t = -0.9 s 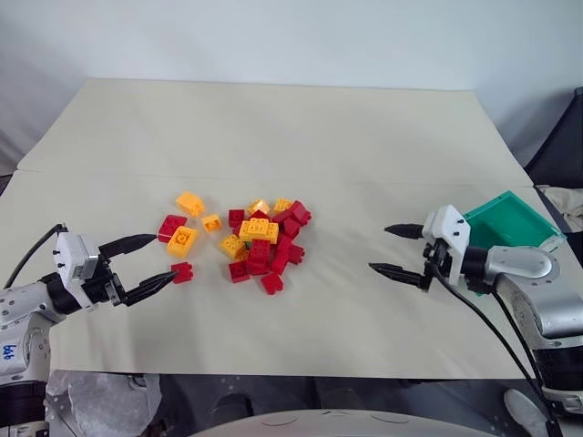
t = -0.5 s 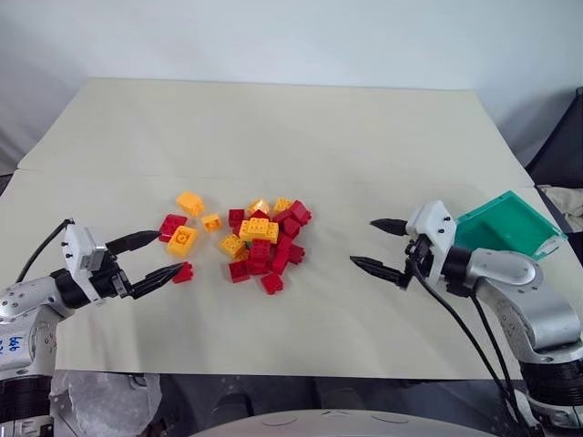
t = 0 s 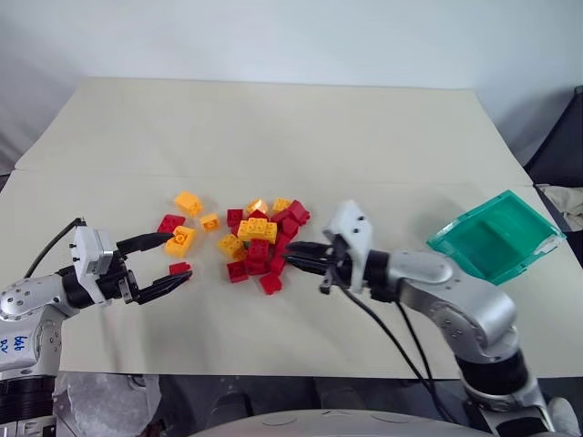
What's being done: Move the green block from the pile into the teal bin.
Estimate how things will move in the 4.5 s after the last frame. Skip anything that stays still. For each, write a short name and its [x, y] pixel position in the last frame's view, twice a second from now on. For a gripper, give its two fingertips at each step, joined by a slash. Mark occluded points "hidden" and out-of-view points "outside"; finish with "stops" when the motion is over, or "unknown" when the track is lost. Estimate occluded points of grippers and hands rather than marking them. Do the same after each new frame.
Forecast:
green block: [254, 239] hidden [252, 239] [255, 239] [258, 238] [251, 239] [243, 226] [333, 190] hidden [491, 261]
large yellow block: [257, 230] [248, 223] [228, 189] [215, 181] [214, 179] [209, 180] [204, 180] [218, 178] stops
small red block: [258, 251] hidden hidden [310, 226] hidden hidden hidden [315, 226] stops
left gripper: [175, 235]/[193, 272] [175, 230]/[194, 266] [177, 224]/[196, 261] [180, 230]/[199, 266] [179, 230]/[197, 266] [178, 235]/[196, 271] [180, 232]/[198, 269] [227, 219]/[240, 260] [305, 198]/[316, 239] [271, 198]/[283, 238]
right gripper: [285, 247]/[281, 255] [234, 239]/[232, 244] [287, 207]/[285, 218] [345, 215]/[331, 246] [302, 221]/[289, 253] [240, 229]/[242, 257] [228, 216]/[233, 238] [338, 185]/[322, 206] [528, 222]/[513, 234] [498, 189]/[451, 211]

